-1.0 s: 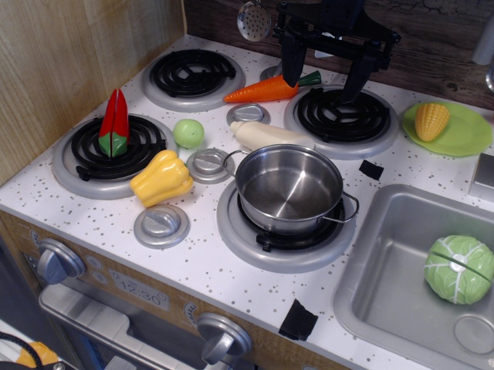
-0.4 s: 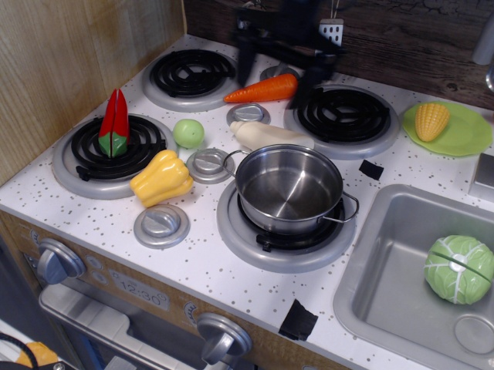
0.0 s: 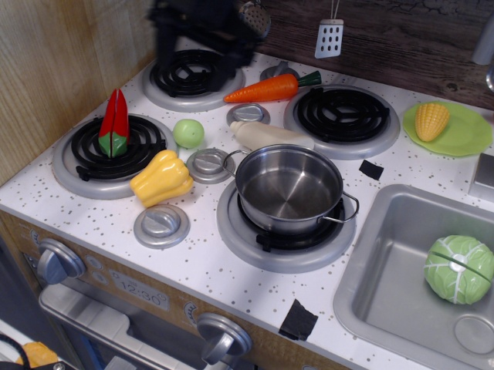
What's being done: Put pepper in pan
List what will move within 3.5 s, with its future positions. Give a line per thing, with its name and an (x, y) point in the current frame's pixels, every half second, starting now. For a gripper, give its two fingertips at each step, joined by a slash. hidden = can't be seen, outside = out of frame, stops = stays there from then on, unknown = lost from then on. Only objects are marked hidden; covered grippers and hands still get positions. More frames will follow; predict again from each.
red chili pepper with green stem: (114, 125) (114, 125) (111, 124) (108, 127) (120, 109) (216, 96) (302, 138) (289, 182)
black robot gripper: (163, 73)/(216, 90) (100, 101)/(149, 122) (83, 125)/(128, 143) (82, 133)/(121, 147) (98, 118)/(138, 129) (193, 123)/(236, 124) (277, 165)/(323, 165) (262, 170)/(322, 170)

